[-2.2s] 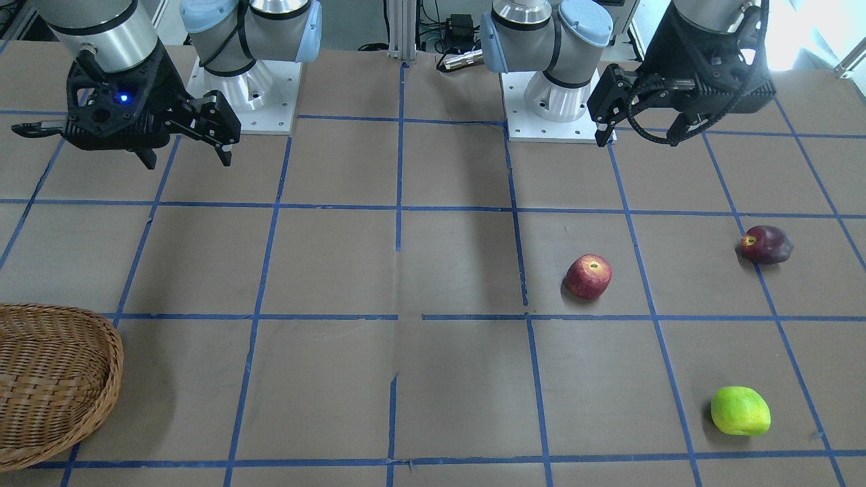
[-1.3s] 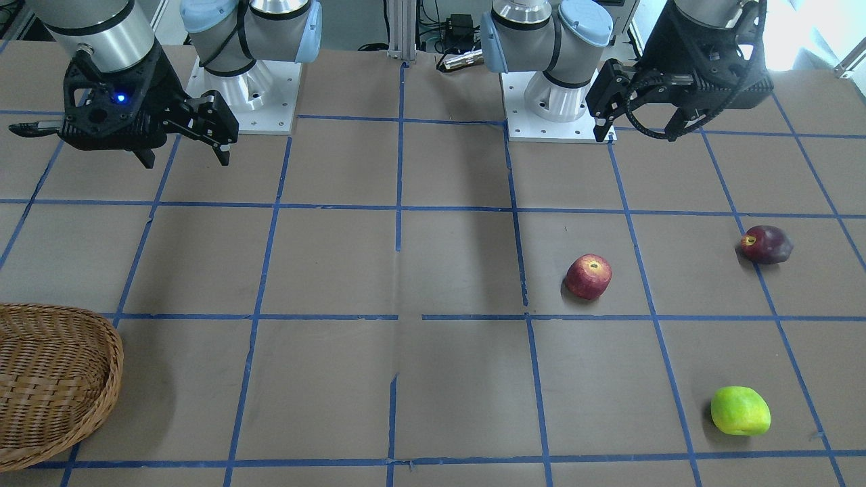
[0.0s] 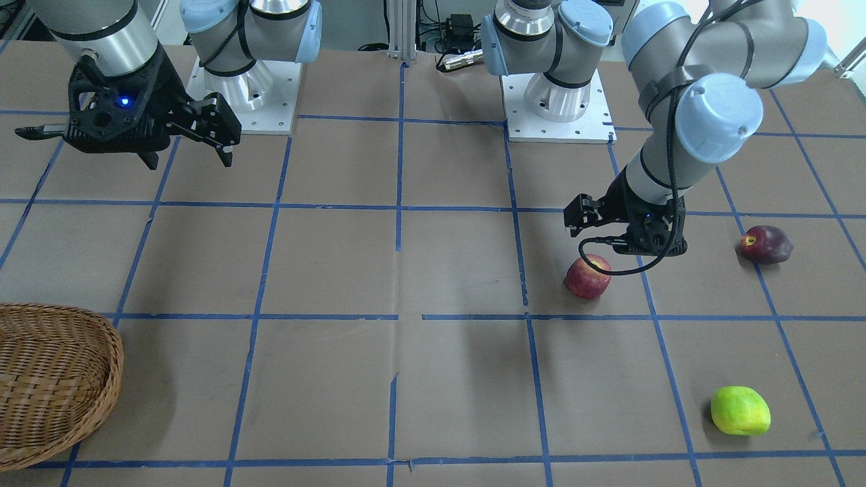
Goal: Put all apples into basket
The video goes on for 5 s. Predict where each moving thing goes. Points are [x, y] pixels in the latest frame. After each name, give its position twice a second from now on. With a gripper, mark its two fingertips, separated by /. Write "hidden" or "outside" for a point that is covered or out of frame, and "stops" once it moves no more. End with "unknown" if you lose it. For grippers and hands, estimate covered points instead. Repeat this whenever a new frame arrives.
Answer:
red apple: [587, 276] [587, 276] [587, 276] [587, 276] [556, 286] [524, 297] [460, 311] [402, 324] stops
robot's left gripper: [625, 234]/[574, 232] [628, 243]/[583, 243] [615, 256]/[573, 257] [607, 274]/[566, 275] [605, 276]/[571, 278] [556, 288]/[521, 293] [463, 322]/[424, 329] [420, 317]/[380, 322] [462, 318]/[408, 323] [684, 278]/[629, 278] [822, 223]/[771, 216]
robot's right gripper: [228, 163]/[161, 166] [230, 163]/[162, 166] [231, 163]/[163, 166] [230, 163]/[163, 166] [230, 163]/[163, 166] [230, 163]/[163, 165] [231, 177]/[165, 179] [232, 200]/[167, 202] [235, 226]/[171, 228] [282, 276]/[222, 274] [363, 307]/[308, 303]

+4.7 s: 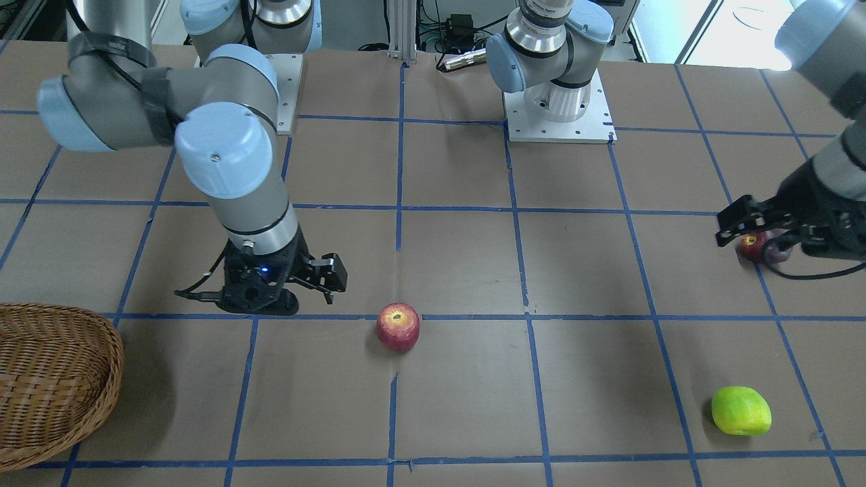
red apple: [398, 326] [398, 329] [397, 333] [397, 338] [357, 339] [254, 336] [151, 332] hidden hidden hidden hidden
dark purple apple: [765, 245] [765, 245] [765, 245] [765, 245] [765, 245] [767, 245] [768, 245] [755, 247] [721, 252] [616, 270] [511, 287]
robot's left gripper: [771, 248]/[715, 244] [828, 221]/[782, 211] [810, 233]/[768, 223] [792, 238]/[753, 229] [796, 243]/[756, 234] [790, 244]/[754, 236] [788, 245]/[754, 237] [791, 236]/[756, 229] [746, 254]/[705, 246] [604, 285]/[560, 284] [488, 294]/[444, 294]
robot's right gripper: [325, 296]/[267, 293] [392, 317]/[339, 312] [414, 329]/[364, 325] [416, 335]/[367, 331] [416, 334]/[376, 332] [373, 332]/[329, 328] [197, 342]/[146, 335] [29, 340]/outside outside outside outside

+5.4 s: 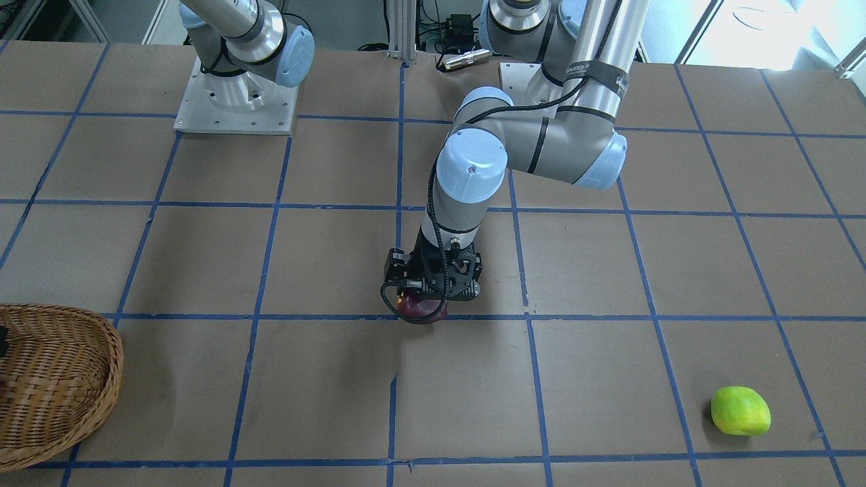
dark purple apple: [421, 302] [364, 298] [362, 286] [365, 275] [363, 269] [362, 264] [371, 250] [376, 246] [366, 255] [347, 266] [327, 278]
green apple: [740, 410] [740, 410] [740, 410] [740, 410] [740, 410] [740, 410] [740, 410] [740, 410] [719, 405] [677, 395] [634, 385]
robot's left gripper: [446, 293]/[400, 291] [506, 297]/[452, 296] [679, 293]/[622, 289] [766, 302]/[714, 296] [785, 347]/[731, 341] [790, 370]/[735, 363] [779, 386]/[727, 378] [773, 400]/[722, 392] [757, 416]/[707, 407] [756, 409]/[710, 402] [679, 389]/[632, 387]
robot's right gripper: [4, 351]/outside [117, 348]/[53, 350] [243, 342]/[182, 340] [348, 315]/[292, 310] [376, 291]/[326, 285] [376, 276]/[329, 271] [386, 264]/[340, 259] [390, 256]/[346, 252] [402, 246]/[358, 244] [404, 243]/[364, 242] [378, 264]/[337, 261]

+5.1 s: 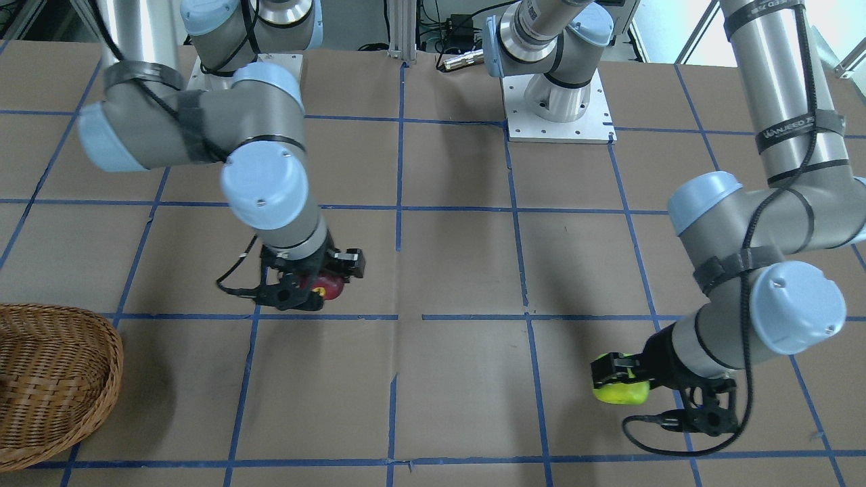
dark purple apple: [321, 281] [166, 326] [20, 368] [8, 368] [3, 366] [7, 360] [10, 354] stops
green apple: [621, 381] [511, 360] [406, 338] [400, 317] [398, 305] [402, 308] [407, 311] [407, 311] [407, 311] [407, 311] [371, 321]
robot's left gripper: [643, 384]/[597, 383] [501, 361]/[453, 363] [432, 332]/[385, 338] [423, 316]/[377, 323] [450, 311]/[395, 319] [570, 246]/[506, 248] [642, 160]/[575, 161] [653, 158]/[587, 157] [660, 171]/[593, 170] stops
robot's right gripper: [346, 276]/[303, 271] [177, 314]/[125, 310] [61, 359]/[5, 358] [34, 365]/outside [19, 370]/outside [38, 359]/outside [191, 334]/[125, 335] [334, 305]/[275, 314] [409, 311]/[358, 323] [430, 306]/[380, 317] [427, 303]/[380, 313]

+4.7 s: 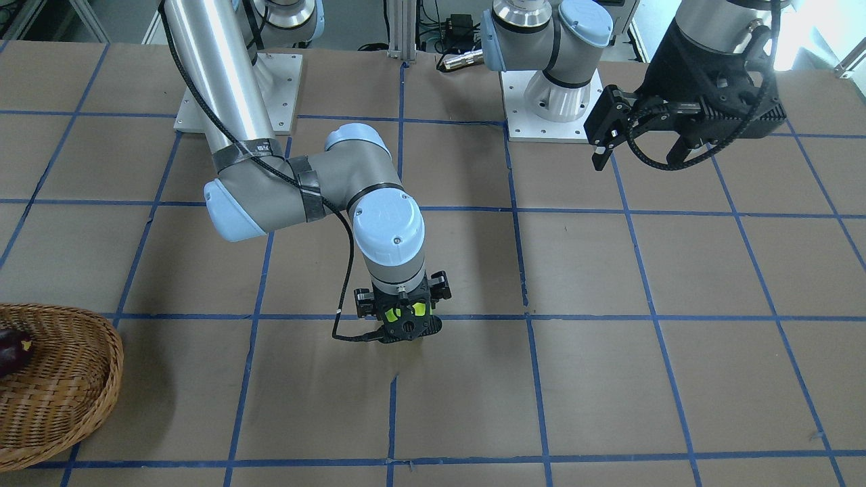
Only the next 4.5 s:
green apple: [407, 311] [340, 329] [273, 347] [206, 361] [140, 362] [73, 362] [56, 357] [58, 349] stops
robot's right gripper: [429, 303]/[380, 313] [428, 307]/[383, 317] [389, 329]/[342, 335] [208, 362]/[151, 361] [90, 364]/[32, 358] [68, 364]/[13, 356] [64, 344]/[1, 337] [95, 264]/[26, 258] [196, 192]/[124, 185] [242, 172]/[177, 165]

